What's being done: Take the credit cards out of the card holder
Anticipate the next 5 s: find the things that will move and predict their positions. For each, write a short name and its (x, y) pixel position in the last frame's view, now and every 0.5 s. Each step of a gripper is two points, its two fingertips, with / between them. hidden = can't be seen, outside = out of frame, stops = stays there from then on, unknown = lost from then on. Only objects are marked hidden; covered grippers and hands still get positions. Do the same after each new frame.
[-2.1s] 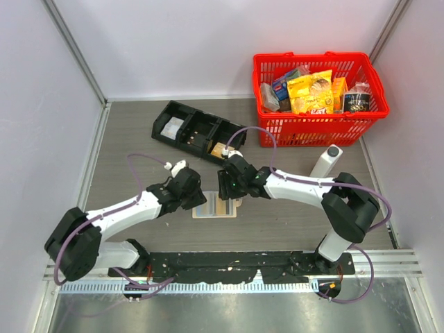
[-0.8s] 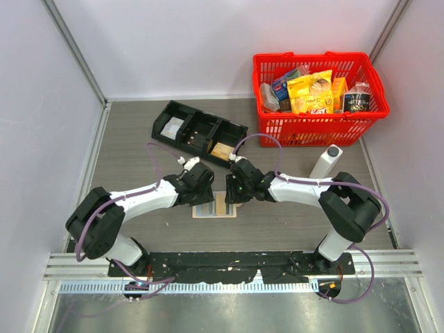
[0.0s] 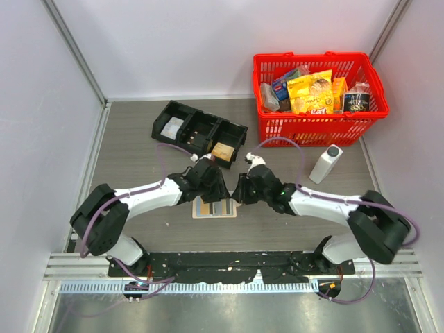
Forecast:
gold card with black stripe: (207, 204) (207, 204) (207, 204) (207, 204) (208, 204) (209, 203) (222, 198) (227, 184) (229, 175) (229, 172) (231, 171)
robot's left gripper: (221, 199)/(230, 196) (228, 187)/(238, 186) (199, 187)/(207, 184) (201, 204)/(206, 202) (201, 204)/(204, 203) (202, 205)/(204, 204) (201, 205)/(204, 204) (197, 187)/(214, 189) (214, 176)/(229, 193) (222, 171)/(234, 186) (231, 175)/(234, 179)
robot's right gripper: (233, 196)/(237, 196) (238, 182)/(243, 181) (215, 193)/(221, 192) (211, 199)/(216, 200) (212, 200)/(215, 201) (215, 200)/(215, 200) (228, 194)/(228, 194) (235, 183)/(235, 183) (235, 172)/(235, 172) (236, 169)/(236, 169) (236, 168)/(236, 168)

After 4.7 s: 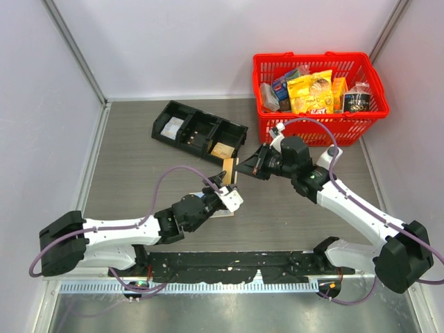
gold card with black stripe: (230, 171) (232, 170) (224, 169) (228, 178) (230, 182) (230, 167) (231, 151) (231, 137) (226, 144) (223, 149) (222, 151)
robot's left gripper: (226, 172)/(236, 185) (231, 176)/(231, 176) (214, 173)/(214, 173) (221, 181)/(221, 181) (224, 182)/(224, 182) (225, 183)/(225, 183) (204, 164)/(216, 173) (161, 163)/(186, 165) (161, 173)/(185, 174) (175, 180)/(194, 182) (180, 192)/(196, 191)
robot's right gripper: (236, 168)/(236, 168) (236, 166)/(237, 167) (235, 164)/(241, 161) (237, 181)/(241, 171) (241, 177)/(246, 166) (239, 183)/(240, 177) (237, 174)/(237, 174) (234, 139)/(234, 139) (226, 148)/(226, 148) (231, 142)/(238, 141) (217, 183)/(226, 180)

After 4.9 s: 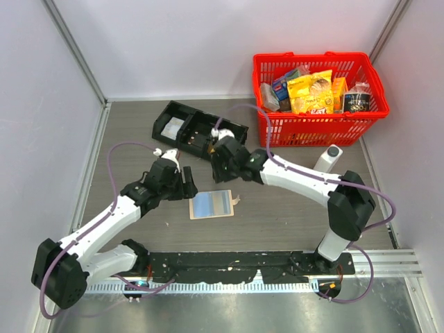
beige card holder: (212, 205) (211, 205) (211, 205) (212, 205) (216, 206) (217, 206) (217, 206) stops
robot's left gripper: (180, 191)/(196, 190) (183, 202)/(198, 201) (187, 206)/(197, 206) (191, 207)/(195, 207) (195, 208)/(198, 207) (196, 208)/(199, 207) (196, 208)/(199, 207) (196, 208)/(199, 207) (194, 208)/(201, 207) (194, 199)/(201, 198) (202, 207)/(203, 206)
robot's right gripper: (215, 176)/(224, 173) (221, 197)/(230, 195) (221, 199)/(229, 198) (219, 200)/(224, 199) (210, 198)/(218, 196) (223, 201)/(234, 199) (226, 201)/(233, 200) (215, 198)/(219, 197) (202, 202)/(207, 201) (218, 196)/(225, 196) (217, 197)/(223, 198)

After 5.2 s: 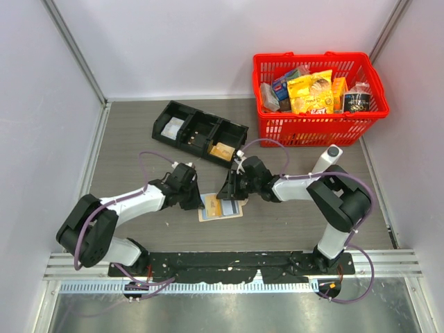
gold credit card: (214, 206) (214, 206) (219, 205) (224, 205) (225, 204) (224, 203) (224, 203) (223, 203) (223, 203) (228, 201) (230, 202)
robot's left gripper: (203, 206)/(203, 206) (204, 206)/(204, 206) (206, 205)/(206, 205) (208, 204)/(208, 204) (205, 205)/(207, 205) (217, 198)/(219, 197) (216, 204)/(216, 204) stops
robot's right gripper: (217, 198)/(223, 198) (217, 201)/(219, 201) (219, 200)/(219, 200) (229, 200)/(229, 200) (235, 199)/(235, 199) (229, 198)/(229, 198) (228, 199)/(229, 199) (228, 200)/(229, 201) (228, 201)/(229, 201) (232, 200)/(232, 200) (235, 199)/(236, 199)

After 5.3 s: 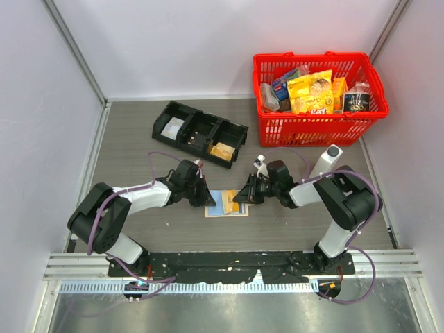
gold credit card: (230, 202) (229, 187) (228, 172) (225, 159) (223, 152) (222, 153) (220, 166) (218, 176) (221, 178) (221, 168) (227, 144)
robot's left gripper: (214, 203)/(214, 203) (209, 200)/(210, 200) (203, 178)/(214, 175) (211, 156)/(218, 157) (216, 155)/(218, 156) (218, 157)/(218, 157) (213, 167)/(213, 167) (211, 178)/(211, 178) (212, 180)/(212, 180) (202, 168)/(211, 186) (156, 155)/(181, 163)
robot's right gripper: (234, 200)/(235, 201) (237, 194)/(237, 194) (239, 171)/(239, 171) (231, 159)/(231, 159) (229, 153)/(229, 153) (228, 154)/(231, 152) (238, 159)/(246, 140) (225, 170)/(227, 150) (224, 175)/(224, 165) (227, 163)/(227, 163) (231, 138)/(231, 138)

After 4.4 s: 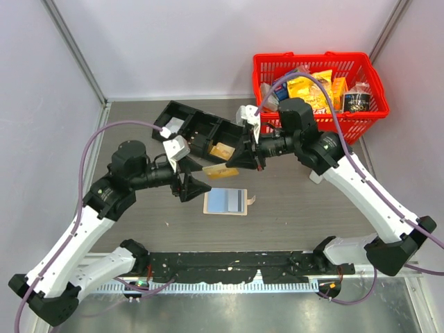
gold credit card: (221, 171) (227, 146) (224, 146) (221, 148) stops
robot's left gripper: (203, 168)/(211, 186) (156, 155)/(181, 163) (142, 153)/(168, 156) (161, 153)/(184, 158) (191, 174)/(207, 175) (207, 190)/(220, 190) (205, 201)/(214, 203) (205, 205)/(212, 206) (206, 206)/(211, 206) (206, 207)/(211, 208) (208, 209)/(212, 209)
robot's right gripper: (227, 163)/(227, 163) (231, 138)/(231, 138) (225, 142)/(225, 142) (227, 137)/(235, 136) (234, 160)/(244, 159) (235, 192)/(243, 191) (238, 200)/(246, 199) (237, 200)/(244, 200) (237, 200)/(244, 200) (233, 199)/(239, 199) (234, 198)/(240, 198)

